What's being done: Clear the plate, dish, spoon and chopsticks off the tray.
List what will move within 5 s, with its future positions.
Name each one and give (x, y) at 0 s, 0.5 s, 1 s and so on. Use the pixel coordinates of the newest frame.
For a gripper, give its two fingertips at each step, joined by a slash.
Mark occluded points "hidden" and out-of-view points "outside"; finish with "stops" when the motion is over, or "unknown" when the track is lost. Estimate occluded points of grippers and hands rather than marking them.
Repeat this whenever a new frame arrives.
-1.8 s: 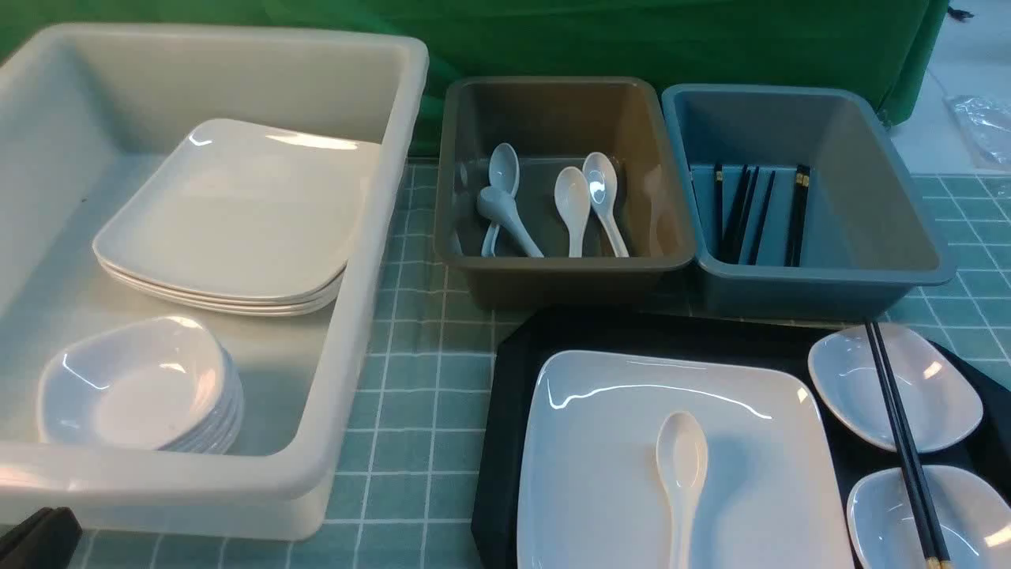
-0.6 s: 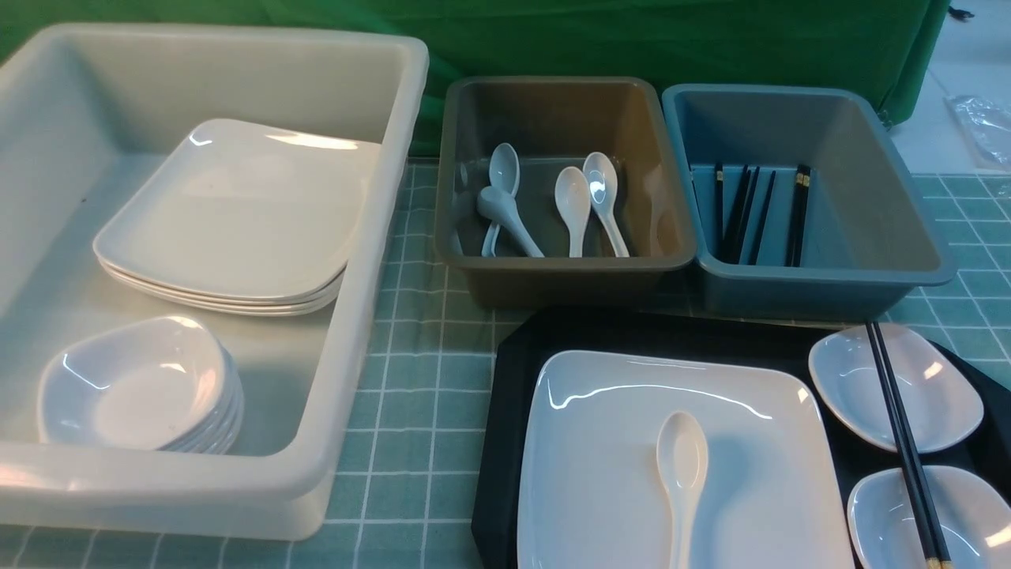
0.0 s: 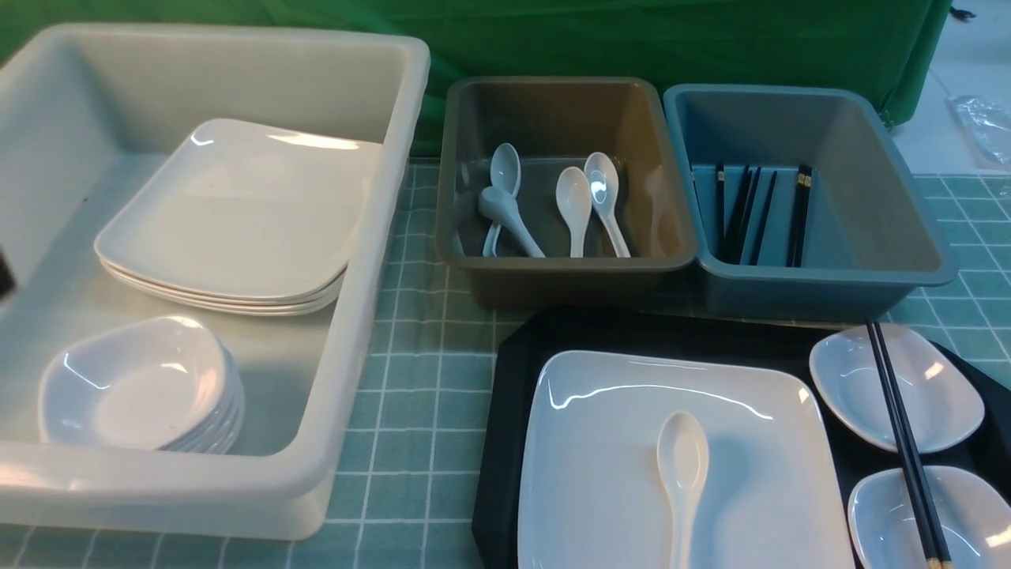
pair of black chopsticks: (908, 452) (908, 452) (908, 452) (909, 454) (881, 400) (832, 308) (784, 217) stops
white soup spoon: (682, 490) (682, 490) (682, 490) (682, 490) (682, 490) (682, 490) (682, 490) (682, 490) (682, 490) (668, 477) (614, 274)
robot's left gripper: (1, 274)/(4, 274) (202, 429)/(203, 429) (200, 481)/(200, 481) (197, 453)/(197, 453) (199, 447)/(199, 447) (211, 412)/(212, 412) (258, 448)/(259, 448) (533, 472)/(534, 473) (634, 507)/(690, 536) (672, 544)/(694, 555) (628, 181)/(640, 185)
robot's right gripper: outside (1005, 358)/(1008, 358) (877, 378)/(942, 385) (866, 404)/(902, 408) (904, 371)/(918, 372) (880, 40)/(893, 42) (800, 103)/(846, 116) outside outside outside outside

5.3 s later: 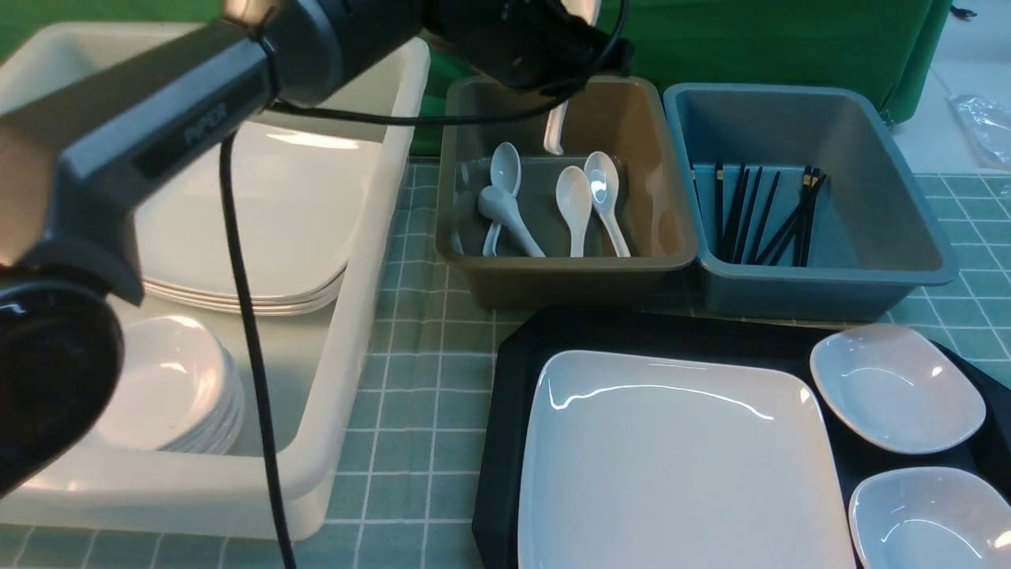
white soup spoon: (572, 63) (573, 204) (587, 197) (570, 199) stops
small white dish: (934, 528) (934, 528) (934, 528) (884, 501) (638, 367) (392, 232) (204, 209) (102, 354) (129, 378) stops
robot's left gripper: (560, 96)/(572, 98) (527, 132)/(569, 138) (363, 85)/(364, 85) (193, 287)/(195, 288) (33, 304)/(35, 305) outside outside outside outside (200, 386)/(202, 387) (206, 397)/(209, 397)
robot's right gripper: outside outside outside outside (940, 492)/(948, 487) (530, 125)/(537, 118) (140, 305)/(147, 297) (97, 402)/(130, 355) (268, 312)/(299, 262) (873, 300)/(878, 297) (860, 459)/(920, 431)

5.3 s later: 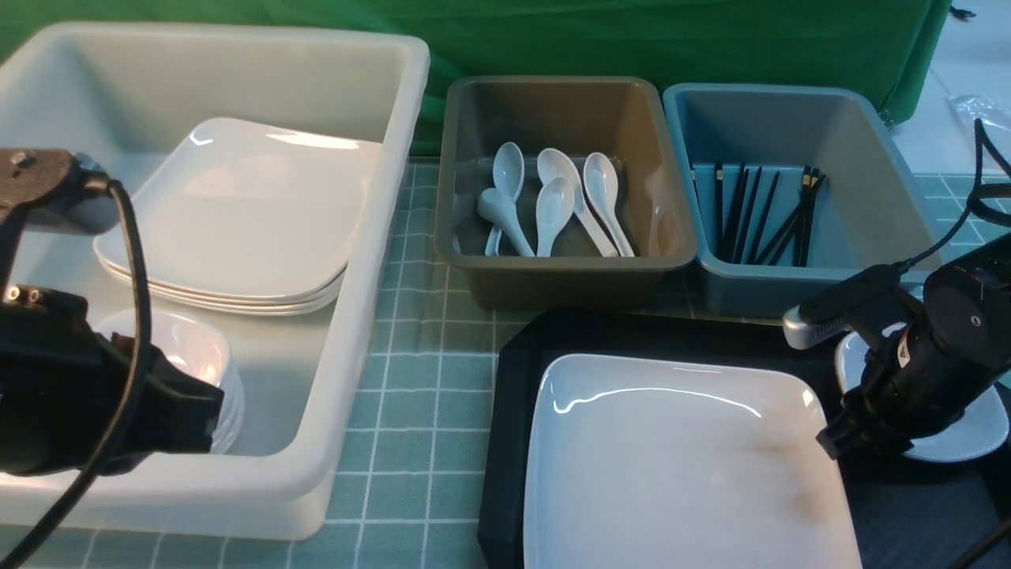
small white dish: (921, 392) (900, 307) (427, 82) (155, 239) (94, 330) (115, 369) (123, 375) stops
white square plate: (689, 480) (692, 479) (692, 479) (692, 479) (692, 479) (692, 479) (692, 479) (692, 479) (692, 479) (718, 479) (752, 476)
robot's left gripper: (205, 405)/(207, 405) (112, 382)/(114, 382) outside outside outside outside outside outside (190, 383)/(190, 383) (396, 517)/(396, 517) outside
robot's right gripper: (860, 444)/(887, 428) (855, 305)/(863, 301) (389, 141)/(397, 134) (110, 286)/(117, 277) (73, 396)/(102, 351) (137, 395)/(187, 316) (278, 271)/(281, 270) (634, 171)/(636, 170) (846, 459)/(894, 456) (825, 474)/(841, 474) (952, 482)/(968, 485)

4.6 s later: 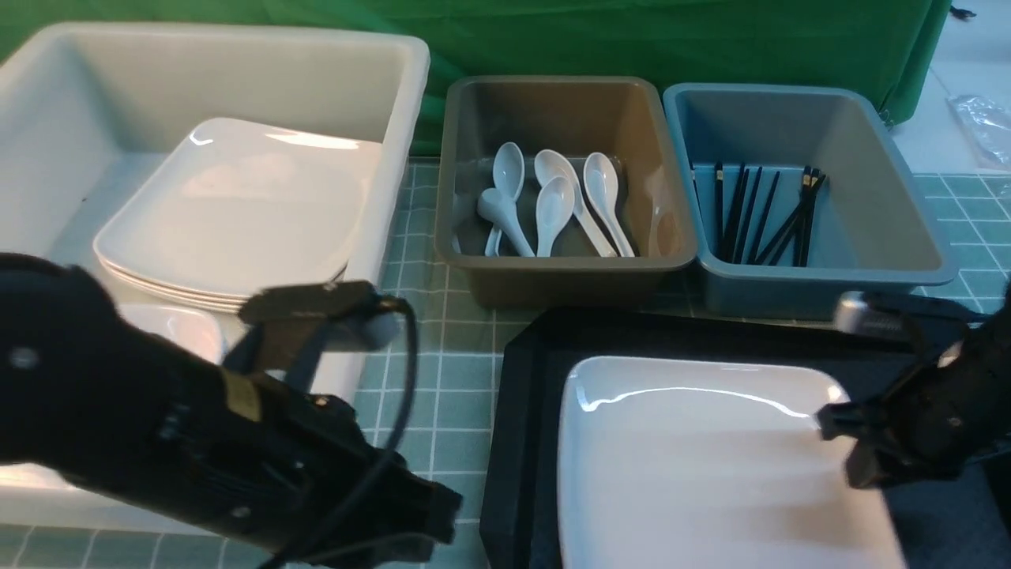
white square plate: (725, 479) (759, 475) (787, 473) (787, 473) (787, 473) (789, 474) (798, 477) (794, 471) (760, 446) (724, 390) (601, 240)
robot's left gripper: (424, 536)/(424, 536) (485, 559)/(485, 559) (564, 488)/(567, 490) (601, 441)/(668, 464) (627, 384)/(689, 401) (646, 364)/(704, 377) (666, 386)/(682, 389) (672, 358)/(677, 359) (666, 303)/(669, 304) (659, 231)/(661, 232) (633, 150)/(636, 151)
robot's right gripper: (855, 473)/(871, 474) (951, 482)/(967, 485) (915, 480)/(956, 487) (908, 466)/(984, 478) (971, 370)/outside (981, 370)/outside (981, 367)/outside stops

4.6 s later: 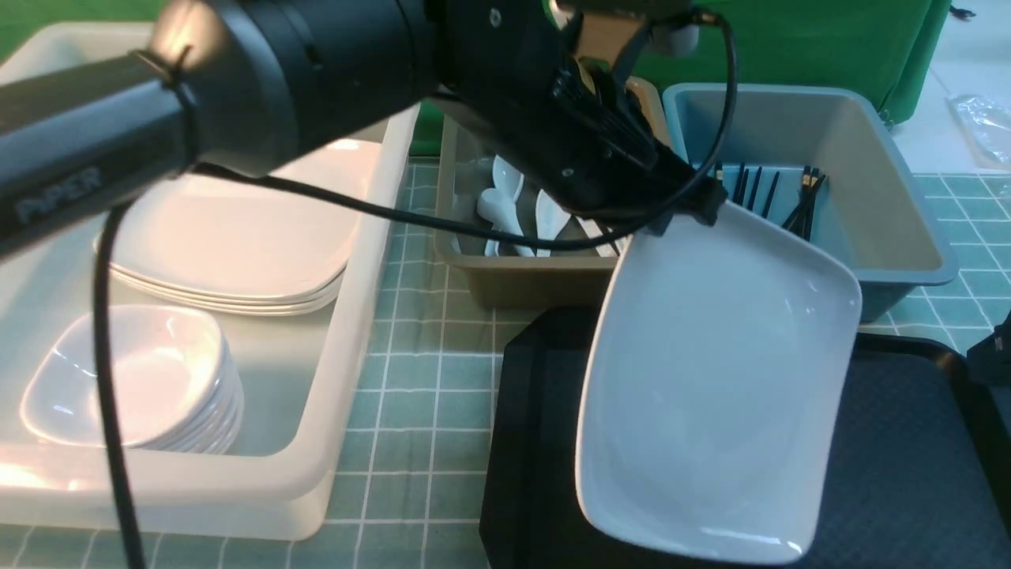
white square plate: (717, 379) (572, 205) (376, 58) (153, 80) (202, 157) (242, 187) (240, 204) stops
robot's left gripper: (656, 217)/(659, 218) (613, 124)/(616, 125) outside outside (87, 145)/(89, 143) (104, 244)/(148, 221) (38, 132)/(77, 120) outside (74, 291)/(75, 291) (28, 354)/(30, 354) (32, 359)/(34, 359)
robot's right gripper: (981, 362)/outside (981, 362)/outside (981, 362)/outside (981, 362)/outside (981, 364)/outside (981, 371)/outside outside outside outside outside outside

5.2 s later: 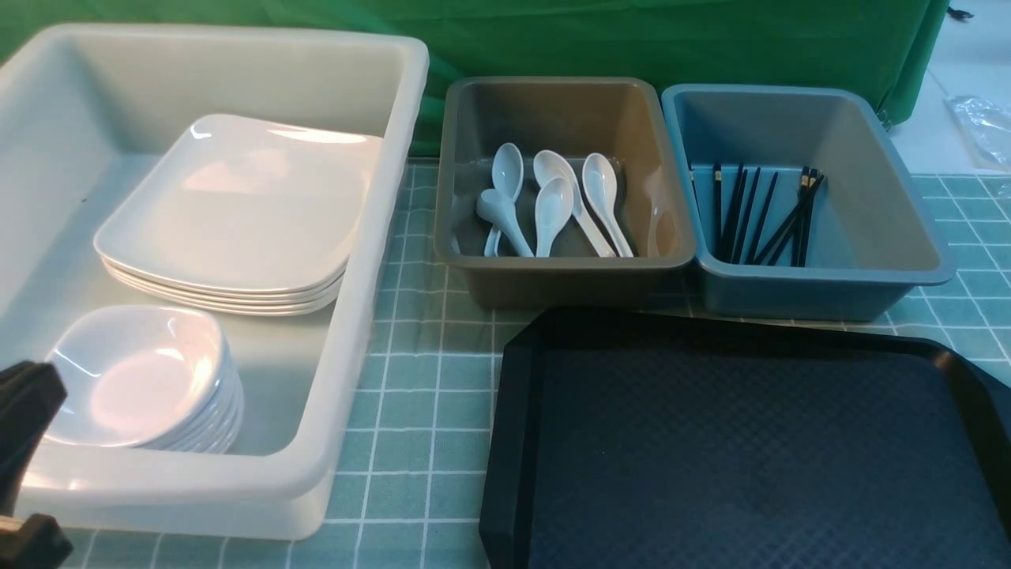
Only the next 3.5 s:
robot's left gripper: (41, 380)/(43, 380) (23, 515)/(25, 515) stops

